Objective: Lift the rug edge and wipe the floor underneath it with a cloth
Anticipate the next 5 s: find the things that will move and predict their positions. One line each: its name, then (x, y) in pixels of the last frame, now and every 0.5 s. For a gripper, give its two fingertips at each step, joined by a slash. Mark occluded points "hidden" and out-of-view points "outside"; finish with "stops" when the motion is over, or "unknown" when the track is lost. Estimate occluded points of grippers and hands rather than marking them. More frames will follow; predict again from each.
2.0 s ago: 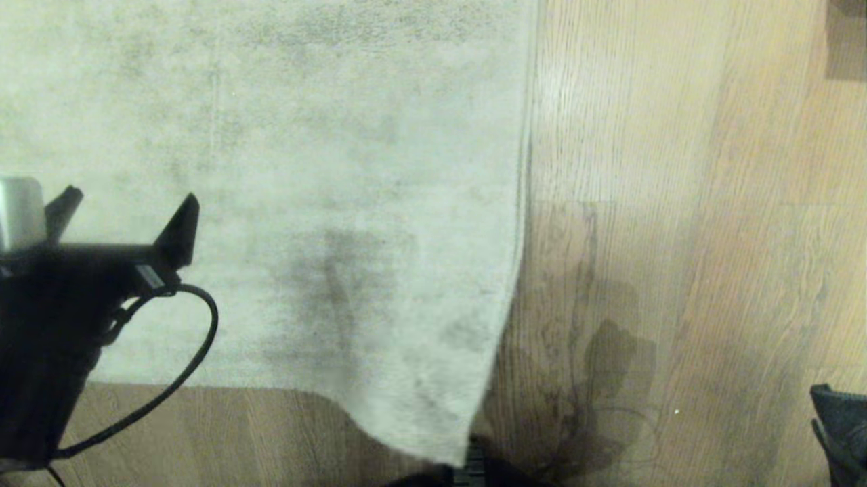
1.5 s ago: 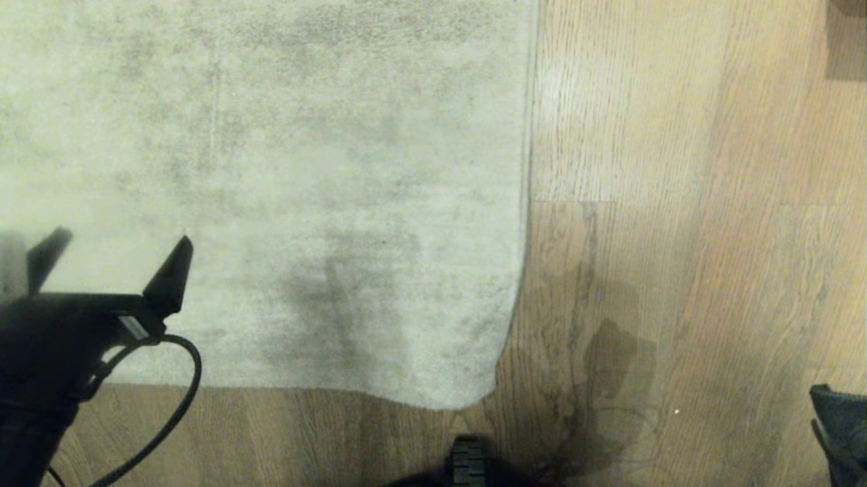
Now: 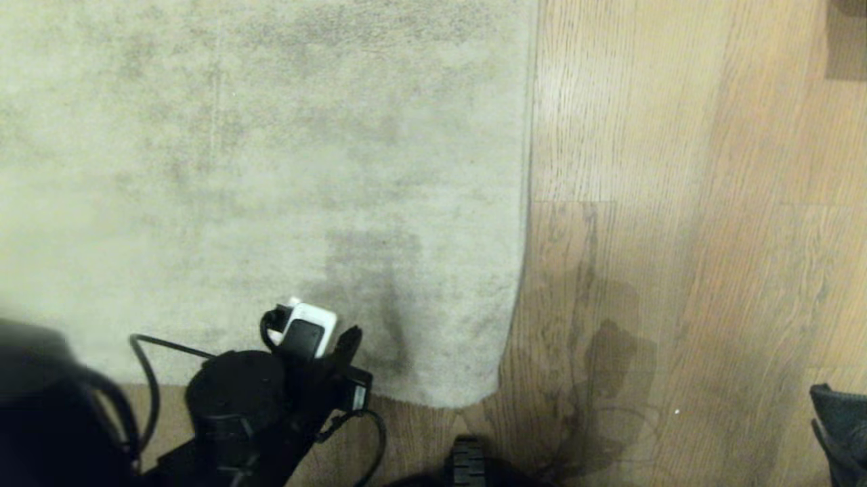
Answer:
robot's left gripper: (358, 354)/(360, 355) (440, 351)/(441, 351) (466, 364)/(467, 364) (465, 352)/(466, 352) (443, 337)/(445, 338) (350, 348)/(352, 348) (251, 371)/(253, 372) (185, 424)/(187, 425) outside outside outside

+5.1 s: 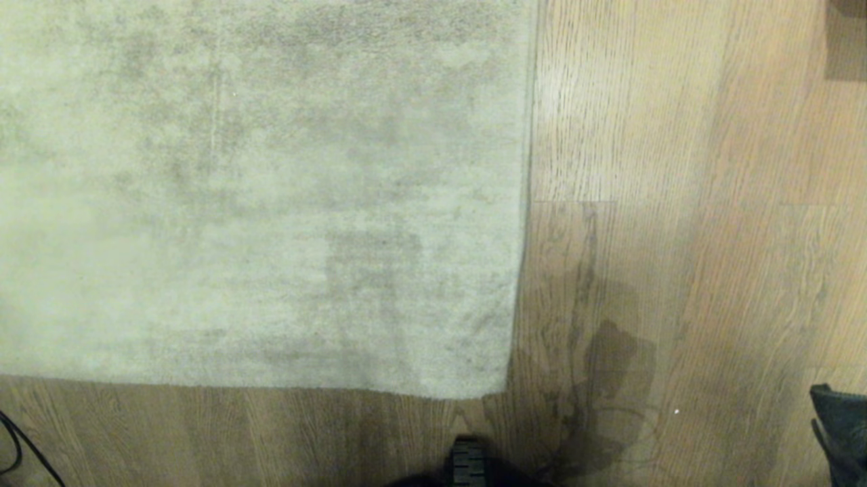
light gray rug: (261, 193) (261, 193) (261, 193) (261, 193) (261, 193) (261, 193) (257, 193) (238, 193) (211, 193) (198, 193) (199, 193)

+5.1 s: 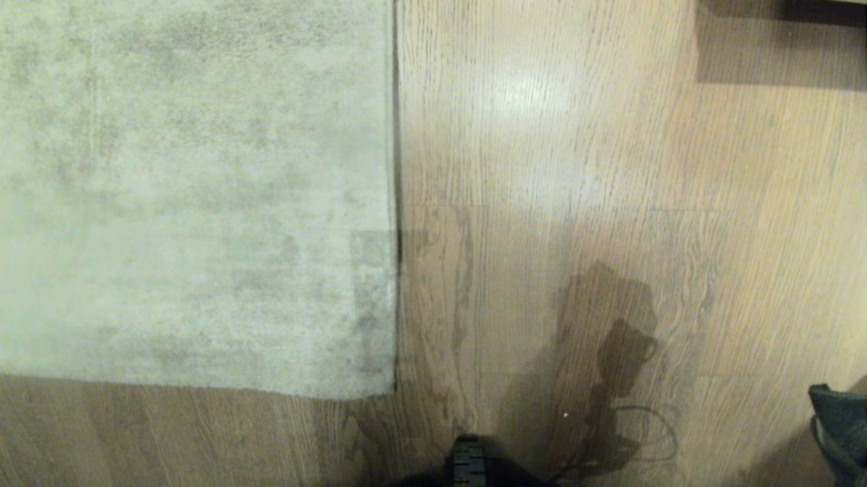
light blue cloth with dark backing: (844, 433) (845, 413) (844, 386) (826, 316) (794, 259) (780, 234) (778, 223) (779, 211) (794, 204) (795, 200) (782, 189)
robot's right gripper: outside outside outside outside (818, 250)/(826, 250) (791, 236)/(848, 240) (790, 231)/outside (814, 217)/outside (840, 207)/outside (853, 199)/outside (862, 201)/outside

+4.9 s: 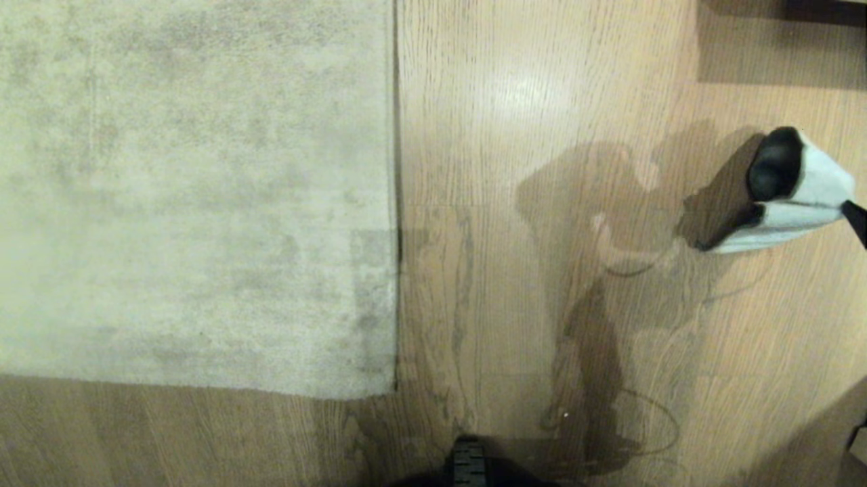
light blue cloth with dark backing: (790, 191) (731, 181) stops
robot's right gripper: (861, 200)/outside outside outside outside outside outside outside outside (857, 336)/(859, 336) outside outside

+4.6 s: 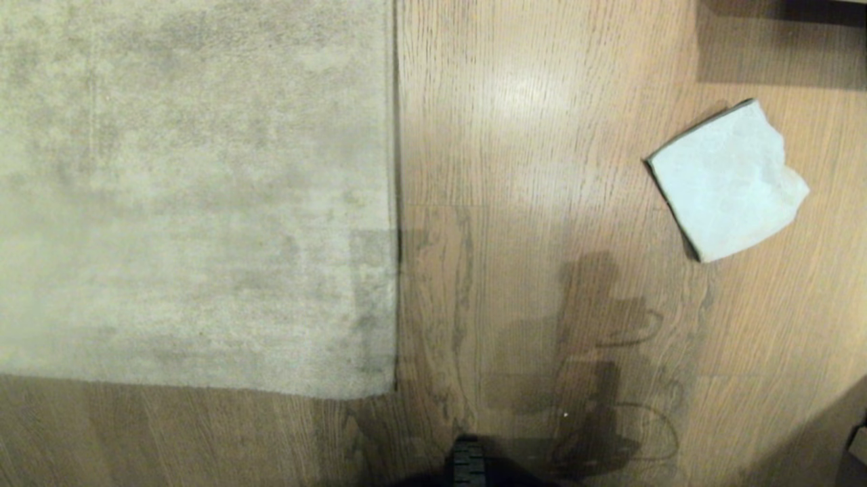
light gray rug: (199, 193) (199, 193) (199, 193) (199, 193) (199, 193) (199, 193) (199, 193) (202, 195) (205, 201) (207, 205) (209, 212)
light blue cloth with dark backing: (727, 180) (727, 180) (727, 180) (727, 180) (727, 180) (727, 180) (727, 180) (712, 191) (684, 212) (662, 233) (647, 253)

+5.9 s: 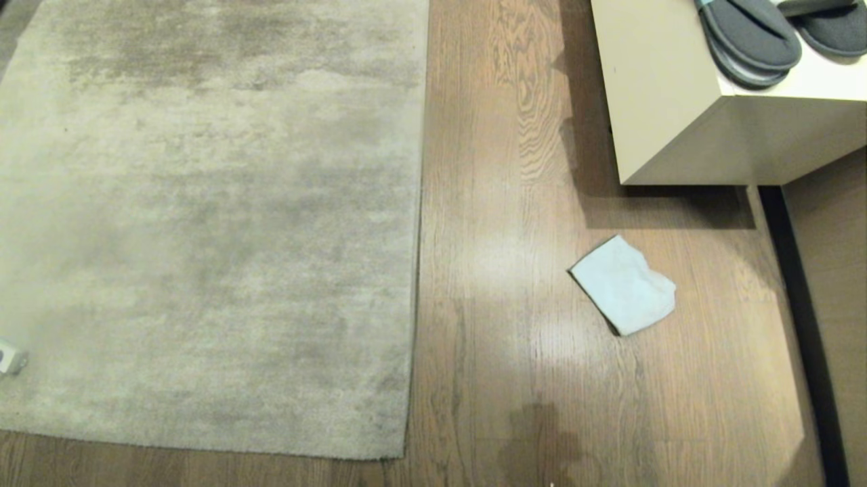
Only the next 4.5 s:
light gray rug: (213, 225) (221, 241) (230, 255) (239, 268) (246, 284) (250, 302) (254, 320) stops
light blue cloth with dark backing: (623, 285) (615, 305) (607, 323) (601, 342) (598, 363) (595, 383) (593, 401) stops

